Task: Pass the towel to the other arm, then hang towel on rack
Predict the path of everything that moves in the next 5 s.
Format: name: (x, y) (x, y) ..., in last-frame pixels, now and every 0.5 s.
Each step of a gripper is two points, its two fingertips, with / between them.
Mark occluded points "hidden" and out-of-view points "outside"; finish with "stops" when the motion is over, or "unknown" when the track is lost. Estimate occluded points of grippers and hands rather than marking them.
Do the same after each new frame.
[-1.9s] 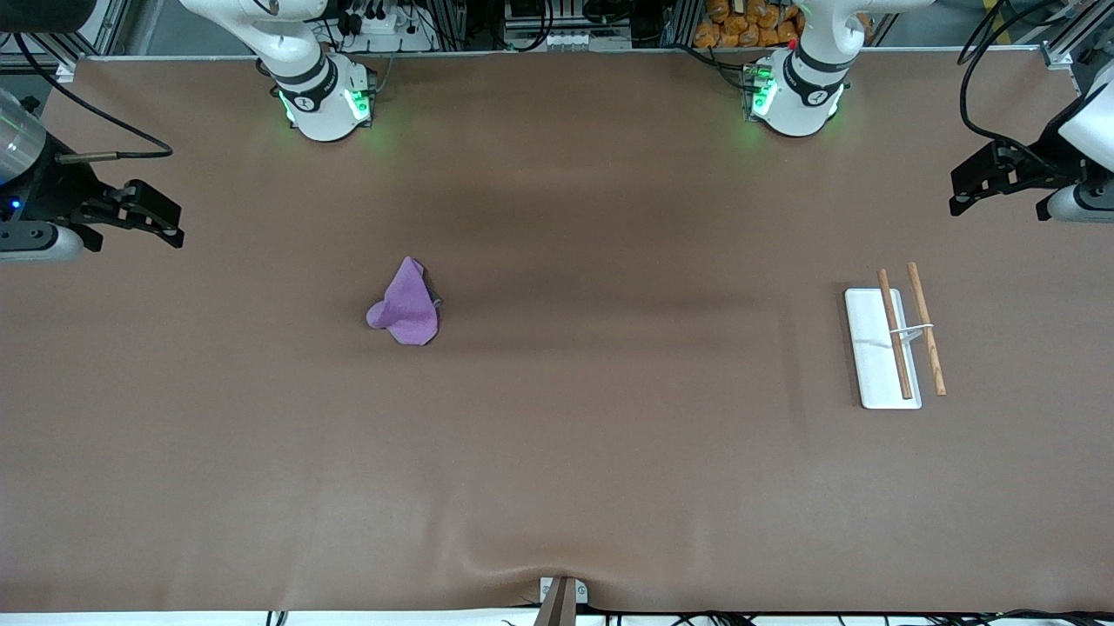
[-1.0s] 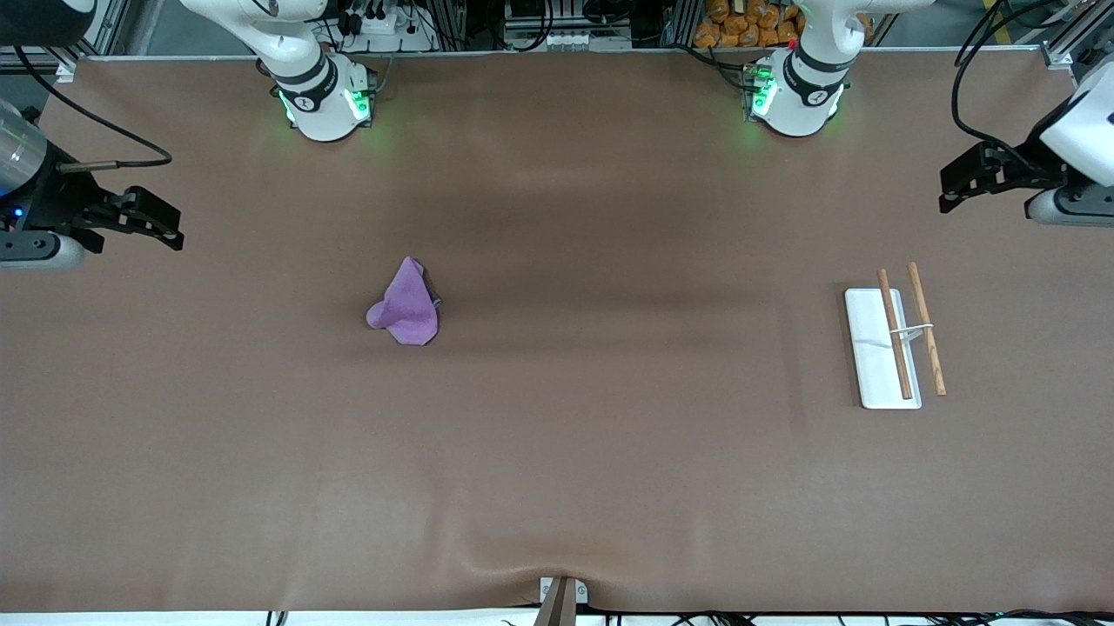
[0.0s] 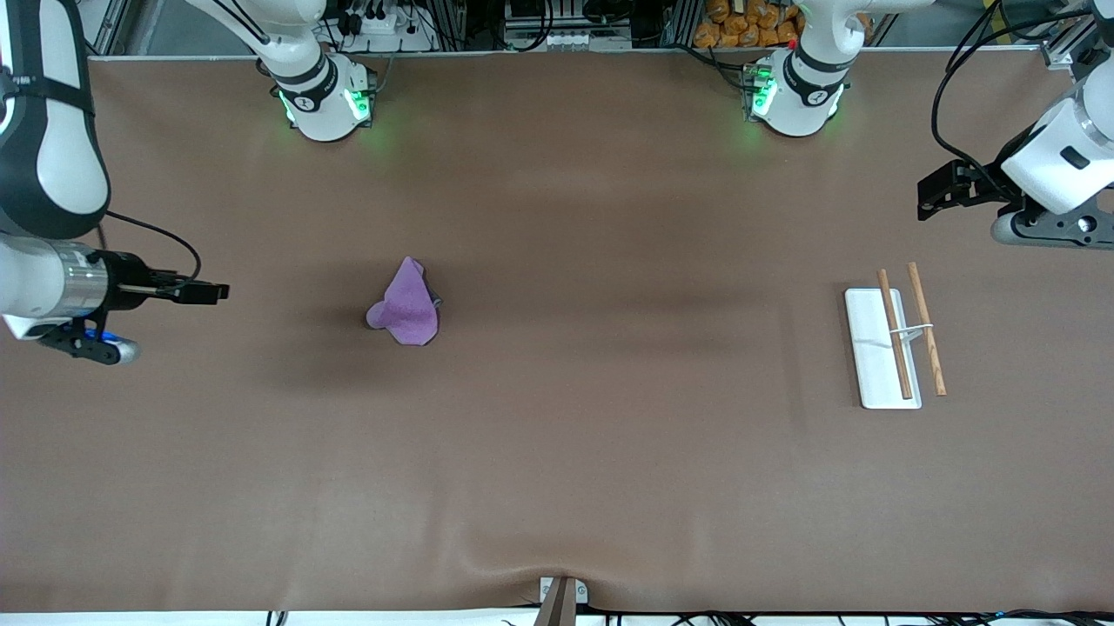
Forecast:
purple and grey towel: (406, 306) (406, 306) (406, 306) (406, 306) (406, 306) (407, 306) (403, 310) (427, 313) (502, 323) (570, 357) (615, 358)
robot's left gripper: (923, 215)/(996, 219) (917, 227)/(989, 232) (914, 230)/(986, 235) (914, 231)/(985, 236) (909, 232)/(980, 237) (909, 234)/(980, 239) (906, 236)/(976, 241) (905, 236)/(975, 241) (899, 238)/(969, 241) (864, 243)/(927, 243) (806, 287)/(854, 278)
robot's right gripper: (178, 277)/(226, 290) (233, 262)/(270, 287) (314, 266)/(343, 295) (362, 291)/(388, 323) (370, 306)/(389, 333) (381, 312)/(390, 323) (382, 311)/(382, 311) (386, 309)/(387, 310) (480, 315)/(481, 316) (565, 348)/(565, 349) (620, 343)/(620, 344)

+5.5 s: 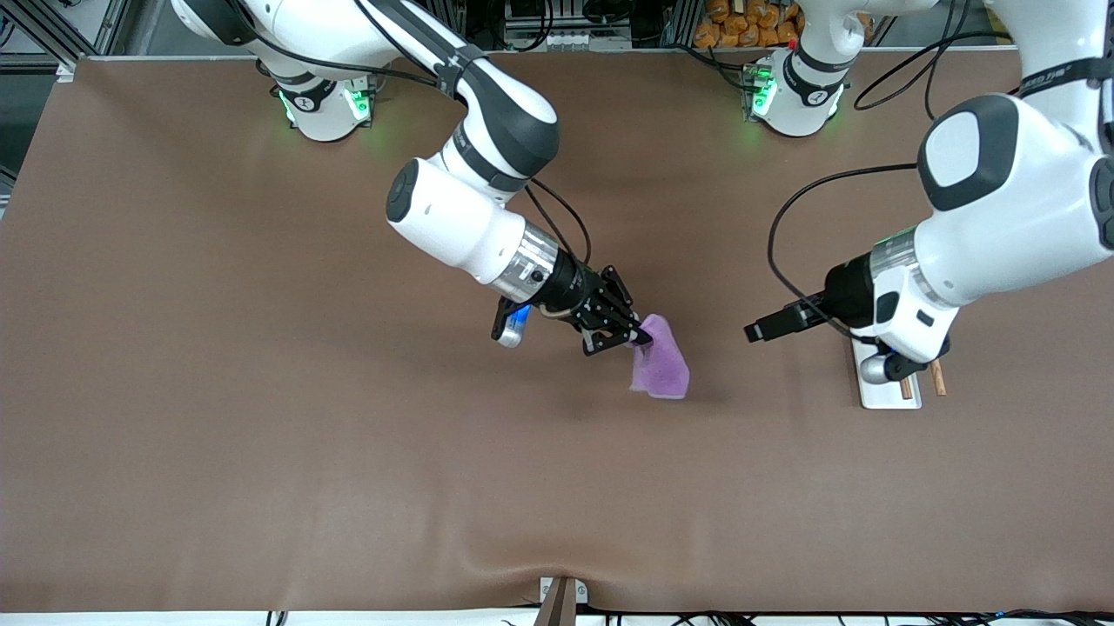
purple and grey towel: (660, 360) (677, 343) (675, 341) (673, 341) (672, 342) (682, 346) (735, 348) (817, 341) (887, 332) (907, 329) (913, 329)
robot's left gripper: (747, 335)/(789, 317) (710, 372)/(748, 353) (694, 374)/(720, 361) (686, 369)/(707, 359) (681, 364)/(691, 360) (695, 363)/(696, 362) (765, 350)/(766, 350) (856, 338)/(857, 337) (937, 321)/(938, 321) (973, 313)/(974, 314) (987, 328)/(989, 328)
robot's right gripper: (649, 338)/(649, 339) (666, 321)/(666, 322) (666, 321)/(666, 322) (665, 322)/(665, 323) (665, 322)/(665, 323) (663, 324)/(663, 326) (640, 308)/(641, 351) (561, 303)/(568, 362) (464, 300)/(480, 357) (386, 290)/(419, 332) (267, 291)/(319, 313)

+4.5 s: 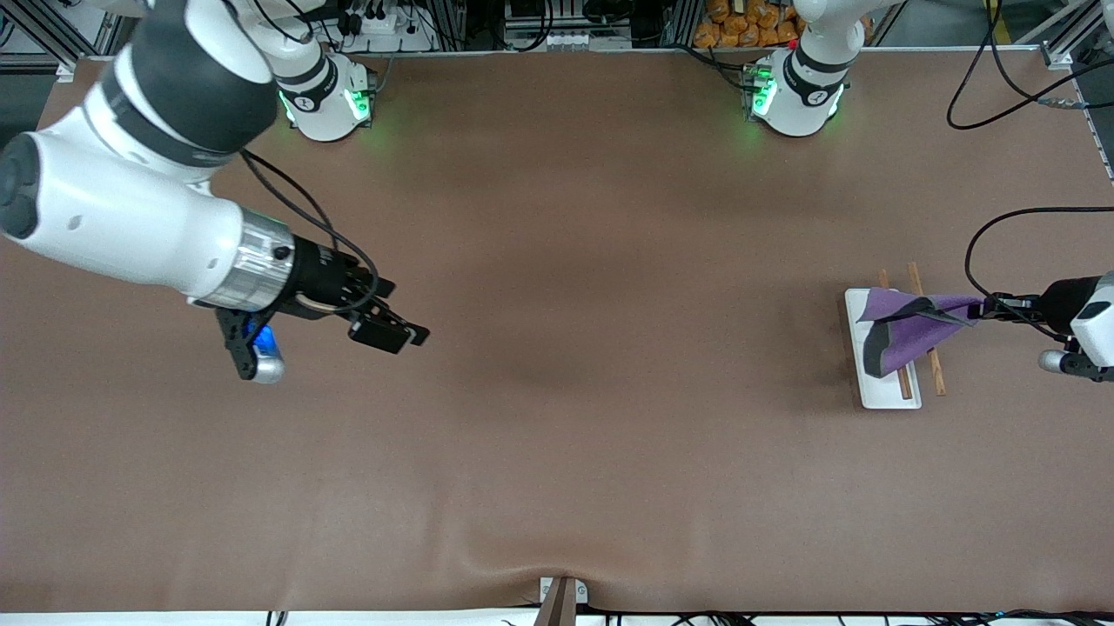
robot's left gripper: (971, 313)/(972, 313) (987, 327)/(989, 328) (990, 331)/(1021, 340) (1015, 335)/(1065, 351) (977, 312)/(1034, 321) (953, 283)/(1016, 286) (965, 255)/(1033, 257) (920, 229)/(991, 231) (932, 223)/(1003, 223) (942, 217)/(1016, 216) (959, 215)/(1036, 211)
robot's right gripper: (392, 292)/(424, 335) (273, 290)/(324, 313) (194, 299)/(261, 309) (99, 283)/(172, 288) (94, 292)/(163, 293) (99, 275)/(166, 274) (101, 278)/(168, 277) (93, 269)/(162, 268) (111, 260)/(180, 261) stops

